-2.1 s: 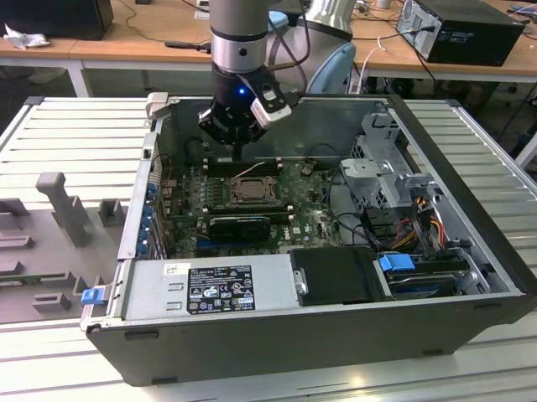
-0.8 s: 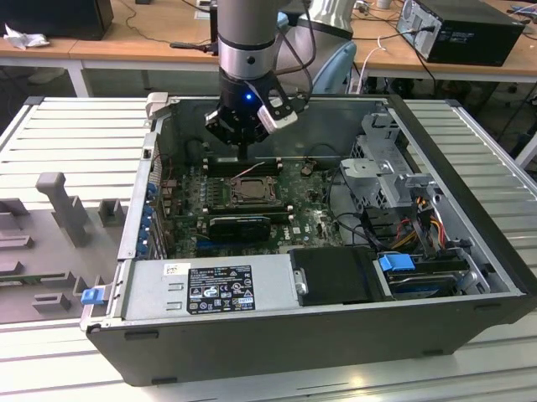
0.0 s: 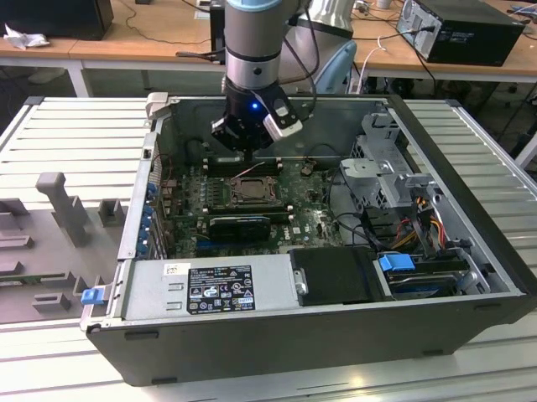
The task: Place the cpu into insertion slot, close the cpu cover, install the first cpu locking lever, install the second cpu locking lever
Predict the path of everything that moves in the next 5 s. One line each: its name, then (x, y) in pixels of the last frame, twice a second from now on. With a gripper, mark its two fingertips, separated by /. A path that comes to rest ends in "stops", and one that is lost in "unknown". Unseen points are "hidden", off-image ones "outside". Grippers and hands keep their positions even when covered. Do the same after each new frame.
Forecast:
gripper: (247, 164)/(247, 164) (250, 164)/(249, 165) (252, 165)/(252, 165) (254, 166)/(254, 166) (256, 168)/(256, 168) (257, 170)/(257, 170) stops

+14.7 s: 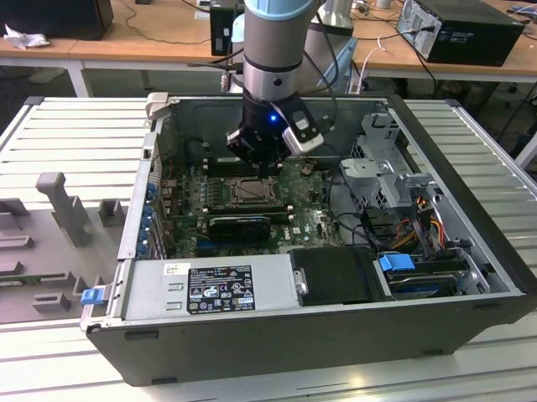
gripper: (262, 176)/(262, 176) (262, 177)/(262, 177) (263, 178)/(262, 178) (263, 180)/(262, 180) (263, 181)/(263, 181) (263, 181)/(263, 181) (263, 180)/(263, 180) (264, 184)/(263, 184) (264, 188)/(264, 188) (263, 186)/(263, 186) (260, 189)/(259, 189)

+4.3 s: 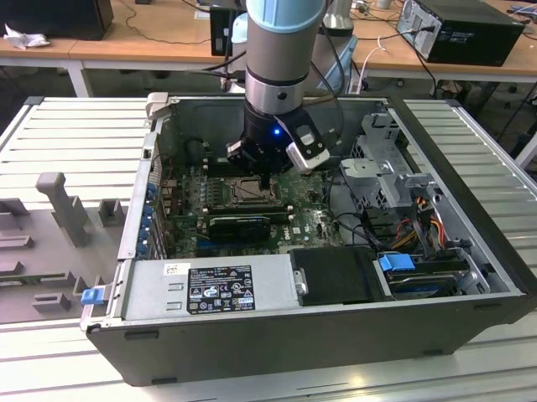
gripper: (264, 187)/(264, 187) (262, 187)/(261, 187) (257, 192)/(257, 192) (250, 195)/(249, 195) (247, 199)/(247, 199) (243, 199)/(243, 199) (240, 199)/(240, 199) (237, 199)/(236, 199) (235, 200)/(235, 200) stops

